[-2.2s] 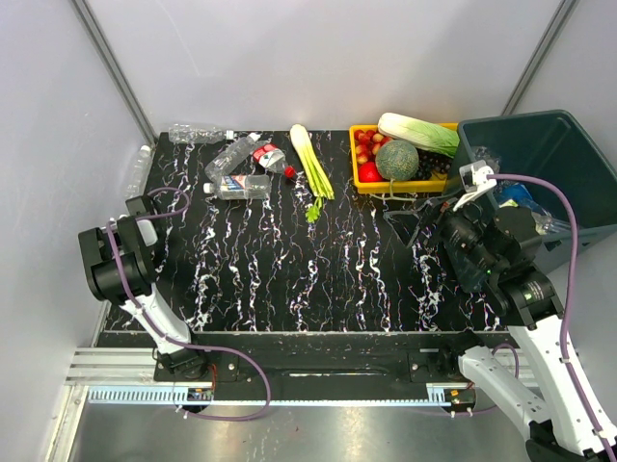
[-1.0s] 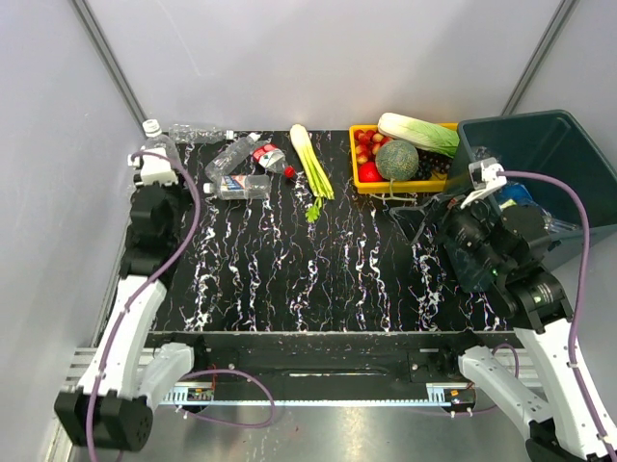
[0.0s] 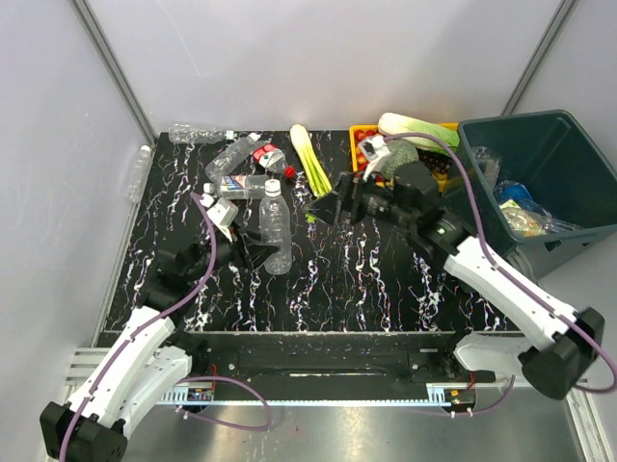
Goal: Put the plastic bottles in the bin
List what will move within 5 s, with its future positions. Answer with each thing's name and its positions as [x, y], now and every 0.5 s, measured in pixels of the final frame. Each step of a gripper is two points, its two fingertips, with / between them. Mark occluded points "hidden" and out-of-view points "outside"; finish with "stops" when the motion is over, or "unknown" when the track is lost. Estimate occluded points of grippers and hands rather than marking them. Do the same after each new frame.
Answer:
clear plastic bottle with white cap: [276, 229] [279, 237] [278, 236] [279, 234] [323, 185] [463, 110] [501, 140] [517, 184] hidden [515, 186] [515, 186]
robot's left gripper: [269, 236]/[278, 244] [272, 243]/[281, 251] [272, 243]/[280, 252] [270, 242]/[280, 252] [263, 239]/[283, 258] [259, 241]/[281, 258] [255, 239]/[279, 254] [226, 230]/[256, 230] [214, 232]/[241, 215] [221, 197]/[236, 170] [232, 197]/[244, 172]
robot's right gripper: [306, 208]/[325, 200] [263, 206]/[285, 197] [263, 220]/[286, 210] [270, 218]/[279, 214] [311, 178]/[324, 172] [454, 92]/[475, 92] [517, 104]/[539, 106] [487, 127]/[540, 132] [433, 139]/[478, 140] [396, 180]/[431, 175] [376, 196]/[408, 191]

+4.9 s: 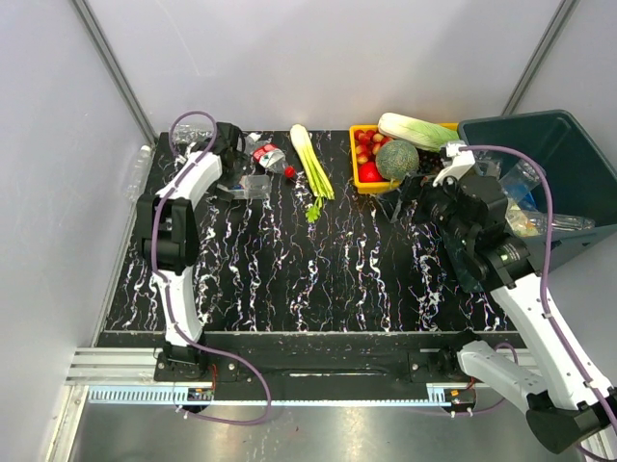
plastic bottle with blue and orange label: [239, 187] [236, 200] [238, 211] [261, 214] [287, 232] [291, 236] [299, 217] [366, 176] [470, 127] hidden hidden
robot's left gripper: [232, 196]/[243, 170] [237, 210]/[245, 192] [230, 217]/[246, 201] [255, 224]/[276, 223] [284, 235]/[297, 245] [290, 239]/[300, 251] [285, 234]/[300, 250] [254, 219]/[280, 234] [235, 217]/[266, 227] [235, 217]/[266, 227] [227, 216]/[259, 222]
robot's right gripper: [378, 195]/[410, 190] [359, 197]/[390, 189] [360, 198]/[390, 191] [347, 198]/[371, 194] [312, 205]/[332, 203] [297, 200]/[309, 199] [301, 190]/[308, 190] [387, 117]/[399, 118] [511, 69]/[533, 72] [515, 83]/[549, 85] [482, 99]/[526, 100]

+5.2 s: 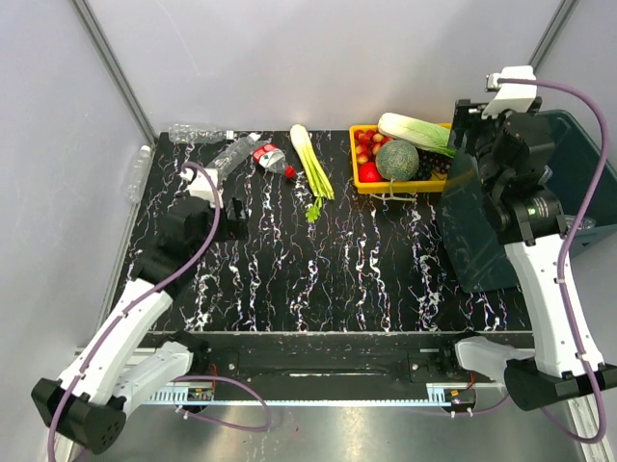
clear plastic bottle with blue-topped cap: [231, 158] [231, 158] [231, 158] [231, 158] [232, 160] [232, 160] [246, 170] [270, 194] [283, 208] [282, 207] [282, 193]
robot's left gripper: [211, 213]/[246, 215] [190, 180]/[220, 175] [193, 150]/[222, 153] [209, 169]/[234, 171] [215, 172]/[231, 173] [216, 183]/[231, 181] [224, 196]/[240, 195] [256, 228]/[268, 233] [261, 230]/[272, 237] [262, 231]/[273, 239] [259, 228]/[278, 241]
robot's right gripper: [460, 116]/[503, 115] [416, 154]/[449, 150] [399, 167]/[427, 161] [397, 169]/[423, 162] [395, 170]/[423, 163] [386, 181]/[414, 175] [380, 189]/[403, 186] [334, 192]/[352, 189] [289, 191]/[308, 189] [278, 184]/[295, 183] [282, 165]/[299, 165]

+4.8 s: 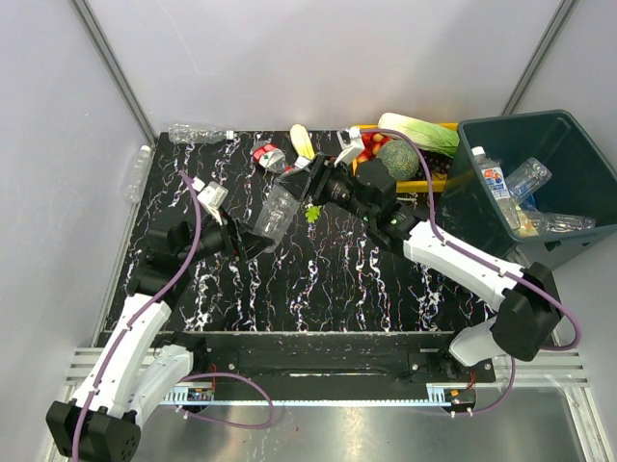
clear plastic bottle with blue-topped cap: [281, 206] [314, 149] [393, 93] hidden [600, 135] hidden hidden [543, 194] stops
robot's left gripper: [261, 229]/[274, 239] [257, 227]/[277, 241] [255, 230]/[276, 242] [253, 231]/[275, 242] [252, 232]/[275, 242] [245, 229]/[270, 239] [242, 231]/[268, 239] [220, 226]/[251, 225] [229, 204]/[249, 191] [252, 178]/[272, 164] [256, 173]/[274, 160]
robot's right gripper: [278, 179]/[293, 179] [299, 132]/[319, 131] [393, 48]/[422, 50] [465, 57]/[501, 59] [569, 67]/[614, 68] [586, 141]/outside [553, 128]/[605, 129] [424, 134]/[457, 126] [379, 188]/[400, 180] [367, 208]/[385, 198] [358, 211]/[379, 201]

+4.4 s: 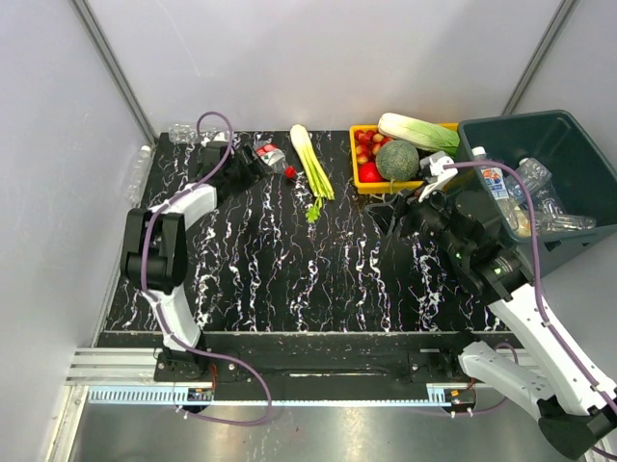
crushed bottle with red cap and label: [272, 159] [272, 159] [272, 159] [271, 166] [263, 178] [253, 193] [250, 195] [250, 195] [250, 195] [251, 192] [256, 201]
robot's left gripper: [252, 182]/[271, 169] [255, 175]/[274, 162] [262, 161]/[278, 146] [267, 158]/[272, 152] [258, 178]/[262, 174] [233, 206]/[251, 192] [231, 202]/[245, 185] [231, 207]/[239, 189] [239, 197]/[240, 191] [236, 185]/[236, 184] [257, 206]/[257, 206]
robot's right gripper: [366, 207]/[385, 197] [358, 210]/[379, 201] [357, 212]/[380, 202] [356, 210]/[379, 200] [361, 204]/[386, 197] [337, 212]/[360, 208] [337, 219]/[360, 212] [338, 221]/[361, 211] [333, 221]/[357, 212] [330, 219]/[353, 213] [312, 213]/[331, 205]

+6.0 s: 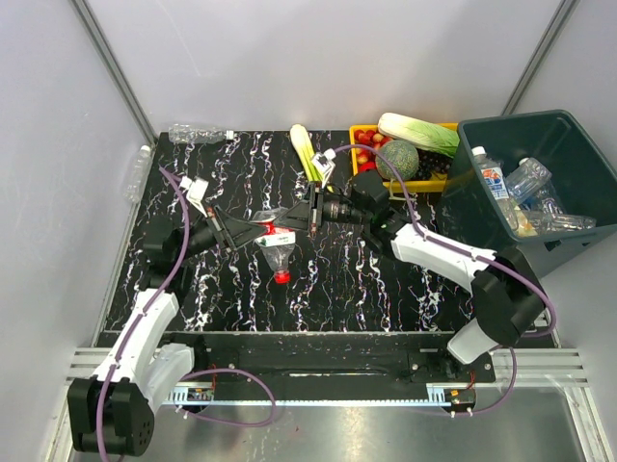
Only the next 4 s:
crushed bottle with red cap and label: [275, 243] [309, 210] [343, 178] [452, 123] [552, 119] hidden hidden [552, 199] [552, 199]
robot's left gripper: [266, 225]/[267, 226] [260, 227]/[270, 233] [245, 224]/[263, 230] [242, 227]/[262, 231] [239, 227]/[260, 230] [238, 229]/[260, 231] [232, 229]/[256, 230] [207, 229]/[235, 220] [178, 215]/[202, 193]
robot's right gripper: [274, 223]/[275, 222] [275, 224]/[276, 224] [334, 170]/[337, 170] [492, 83]/[497, 83] [542, 92]/[548, 93] [573, 140]/[597, 141] [546, 148]/[591, 151] [441, 151]/[469, 152] [399, 191]/[425, 190]

